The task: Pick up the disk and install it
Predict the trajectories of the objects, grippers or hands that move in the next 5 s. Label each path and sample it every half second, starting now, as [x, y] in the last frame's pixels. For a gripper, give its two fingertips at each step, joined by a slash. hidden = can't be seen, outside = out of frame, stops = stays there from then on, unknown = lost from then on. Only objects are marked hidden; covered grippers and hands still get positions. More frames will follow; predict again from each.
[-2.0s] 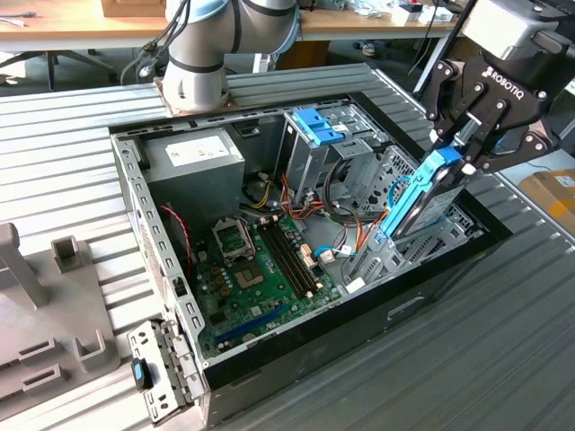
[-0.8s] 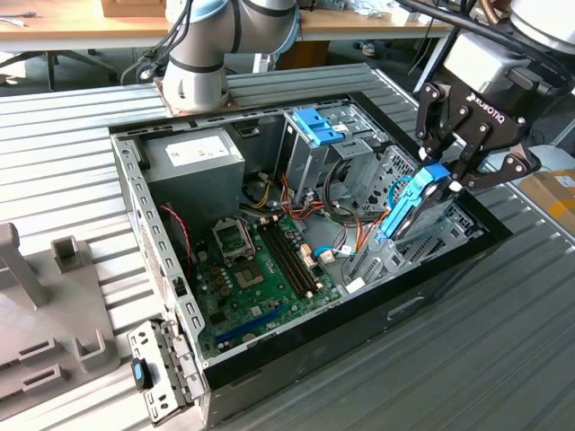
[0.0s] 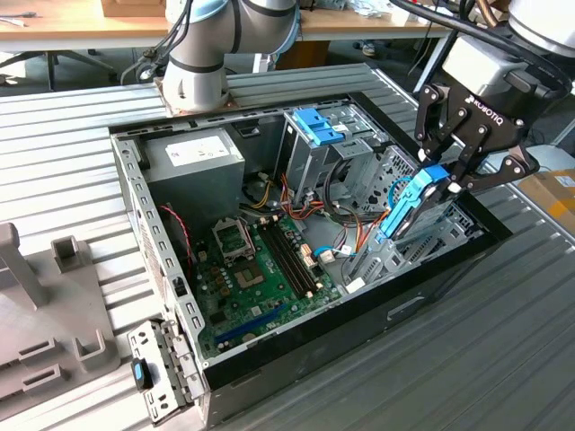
hard disk in blue caddy: [413, 215] [406, 225] [394, 243] stops
gripper: [422, 178]/[438, 195] [422, 179]/[438, 195] [420, 176]/[440, 197] [420, 176]/[440, 197] [420, 177]/[440, 198] [419, 177]/[439, 199] [419, 178]/[439, 199] [421, 177]/[441, 198] [424, 175]/[444, 196] [427, 174]/[448, 194] [427, 174]/[450, 193]

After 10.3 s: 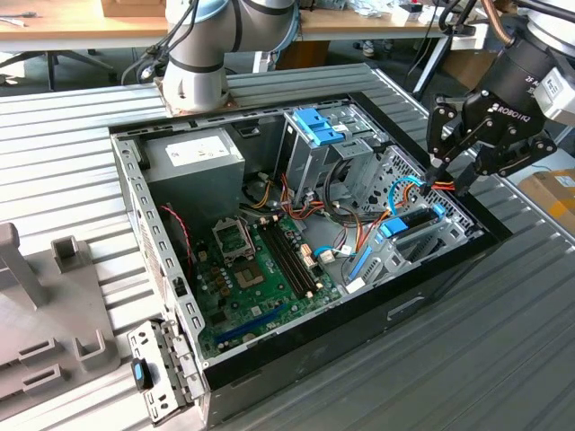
gripper: [431, 178]/[458, 186] [432, 177]/[459, 185] [436, 176]/[462, 183] [440, 175]/[466, 181] [451, 172]/[476, 178] [454, 170]/[479, 177] [451, 166]/[475, 173] [450, 165]/[474, 172] [450, 164]/[474, 171] [450, 164]/[474, 171] [455, 163]/[480, 169]

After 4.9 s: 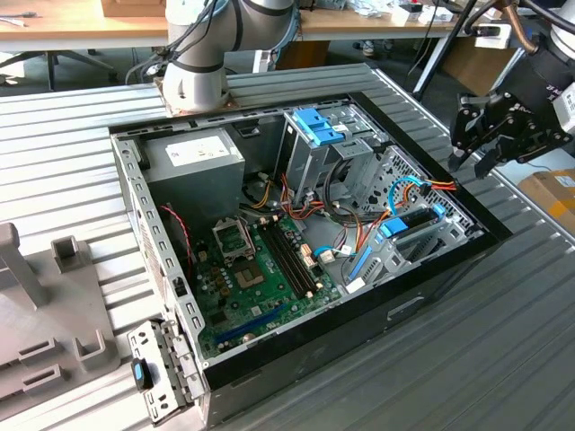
gripper: [454, 163]/[479, 169] [455, 163]/[480, 169] [456, 164]/[481, 169] [456, 168]/[480, 173] [454, 171]/[478, 176] [452, 174]/[476, 179] [451, 176]/[475, 181] stops

